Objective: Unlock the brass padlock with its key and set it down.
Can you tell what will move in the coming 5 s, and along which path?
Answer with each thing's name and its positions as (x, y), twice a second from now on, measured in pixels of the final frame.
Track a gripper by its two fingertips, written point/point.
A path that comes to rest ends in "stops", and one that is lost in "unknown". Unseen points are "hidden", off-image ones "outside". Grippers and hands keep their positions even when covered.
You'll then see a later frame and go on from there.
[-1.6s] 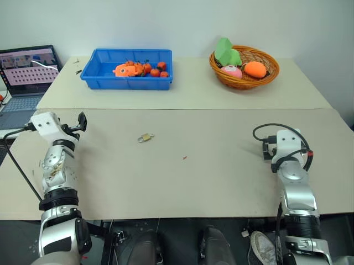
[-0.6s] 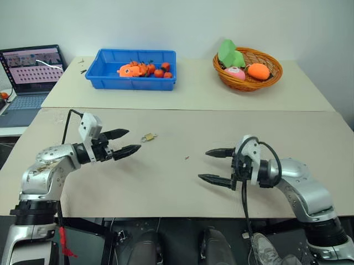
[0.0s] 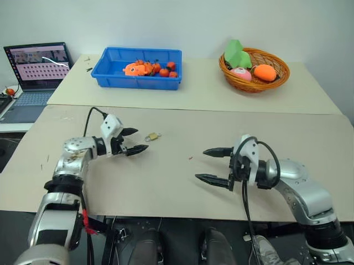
brass padlock: (152, 137) (152, 136) (153, 136) (155, 135) (152, 137) (145, 142) (149, 142) (154, 143) (154, 143) (154, 144) (155, 146)
small silver key: (159, 135) (159, 134) (159, 134) (162, 134) (160, 137) (154, 143) (159, 142) (164, 144) (164, 143) (163, 145) (165, 146)
left gripper: (138, 130)/(149, 146) (145, 131)/(152, 142) (152, 133)/(156, 139) (157, 132)/(159, 137) (154, 134)/(157, 141) (148, 139)/(149, 148) (153, 138)/(153, 147) (157, 139)/(158, 149) (158, 138)/(159, 148) (157, 140)/(158, 150) (159, 141)/(159, 151)
right gripper: (202, 152)/(195, 176) (205, 150)/(196, 172) (208, 147)/(197, 169) (209, 147)/(197, 168) (201, 144)/(194, 164) (189, 137)/(190, 156) (169, 143)/(171, 158) (164, 139)/(168, 154) (162, 134)/(166, 149) stops

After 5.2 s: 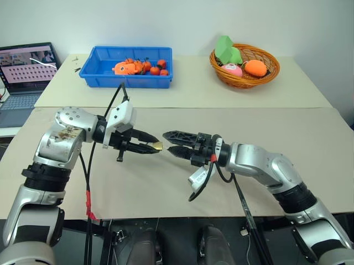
right gripper: (163, 135)/(167, 149) (166, 141)/(168, 145) (166, 141)/(167, 144) (166, 141)/(166, 144) (165, 141)/(165, 144) (166, 136)/(166, 146) (167, 133)/(167, 146) (163, 135)/(165, 145) (159, 136)/(162, 145) (160, 138)/(162, 145) (160, 140)/(163, 145)

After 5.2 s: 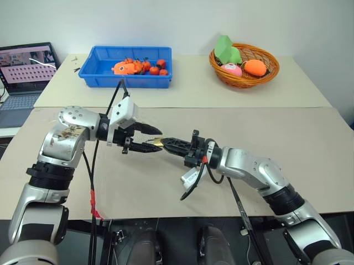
brass padlock: (157, 142) (161, 138) (172, 128) (165, 135) (157, 142) (159, 142) (161, 142) (162, 143) stops
left gripper: (163, 134)/(163, 149) (157, 128)/(158, 148) (143, 143)/(142, 144) (153, 144)/(151, 146) (162, 146)/(161, 147) (161, 145)/(160, 146) (161, 144)/(159, 145) (160, 144)/(159, 145) (160, 144)/(159, 145) (159, 143)/(158, 145) (160, 140)/(159, 141)
right gripper: (160, 140)/(163, 145) (166, 136)/(168, 141) (176, 127)/(178, 132) (170, 134)/(172, 139) (162, 141)/(165, 146) (164, 140)/(166, 145) (166, 140)/(168, 145) stops

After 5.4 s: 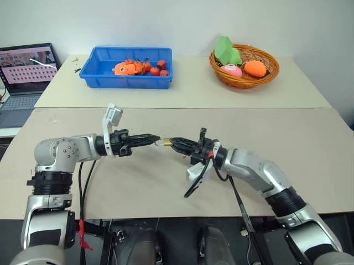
brass padlock: (165, 142) (164, 143) (164, 144) (163, 139) (164, 136) (166, 142) (168, 147) (174, 151) (179, 156) stops
left gripper: (160, 137)/(159, 139) (159, 133)/(158, 134) (157, 127)/(155, 129) (161, 131)/(160, 132) (161, 134)/(160, 135) (156, 147)/(155, 148) (150, 159)/(149, 161) (151, 160)/(151, 162) (154, 158)/(154, 160) (161, 151)/(161, 153) (95, 135)/(97, 136)
right gripper: (169, 140)/(171, 145) (169, 140)/(170, 145) (168, 142)/(170, 147) (168, 136)/(169, 142) (168, 133)/(170, 138) (170, 138)/(171, 144) (172, 144)/(173, 149) (177, 147)/(178, 152) (181, 145)/(184, 159) (206, 145)/(198, 160) (272, 142)/(255, 148)

